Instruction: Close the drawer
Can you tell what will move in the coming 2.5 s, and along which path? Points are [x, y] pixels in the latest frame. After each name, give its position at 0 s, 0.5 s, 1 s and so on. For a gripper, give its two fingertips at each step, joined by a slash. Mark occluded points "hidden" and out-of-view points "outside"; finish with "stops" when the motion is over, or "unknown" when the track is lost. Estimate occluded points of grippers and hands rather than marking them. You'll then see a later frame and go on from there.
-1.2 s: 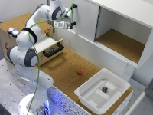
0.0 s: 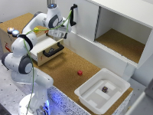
gripper: [66, 33]/[58, 32] [64, 36]/[56, 34] [65, 43]/[57, 41] [67, 52]/[59, 50] [67, 55]/[60, 52] [65, 55]/[61, 54]

